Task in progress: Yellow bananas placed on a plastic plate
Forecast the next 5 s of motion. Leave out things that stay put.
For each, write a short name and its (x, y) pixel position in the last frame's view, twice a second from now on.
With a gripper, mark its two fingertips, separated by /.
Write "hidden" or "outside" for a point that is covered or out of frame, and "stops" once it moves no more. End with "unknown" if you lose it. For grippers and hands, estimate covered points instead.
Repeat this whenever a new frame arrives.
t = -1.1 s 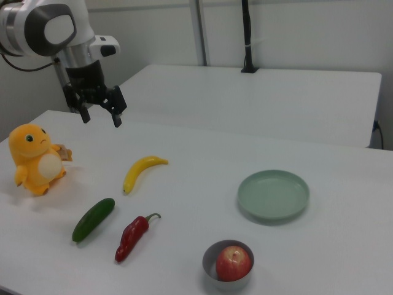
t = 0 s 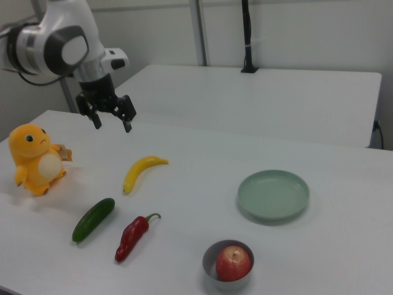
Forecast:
yellow banana: (140, 170) (140, 170) (140, 170) (140, 170) (140, 170) (144, 168) (144, 168) (145, 168) (183, 136) (207, 133) (229, 135)
black robot gripper: (98, 128)/(128, 132) (107, 144)/(136, 146) (116, 159)/(143, 161) (123, 172)/(149, 174) (123, 176)/(147, 177) (130, 175)/(141, 179) (130, 175)/(141, 179) (131, 174)/(142, 178) (169, 142)/(180, 147) (193, 141)/(204, 145) (214, 145)/(226, 149)

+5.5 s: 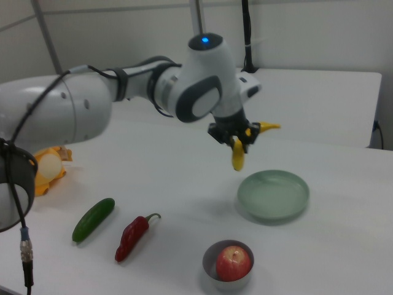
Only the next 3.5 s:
yellow banana: (249, 138) (258, 158) (267, 178) (268, 181) (268, 183) stops
black robot gripper: (233, 149)/(246, 152) (243, 170)/(255, 173) (251, 189)/(264, 192) (211, 154)/(233, 158) (171, 119)/(202, 125) (117, 99)/(151, 106) (71, 106)/(102, 112) (83, 116)/(115, 120)

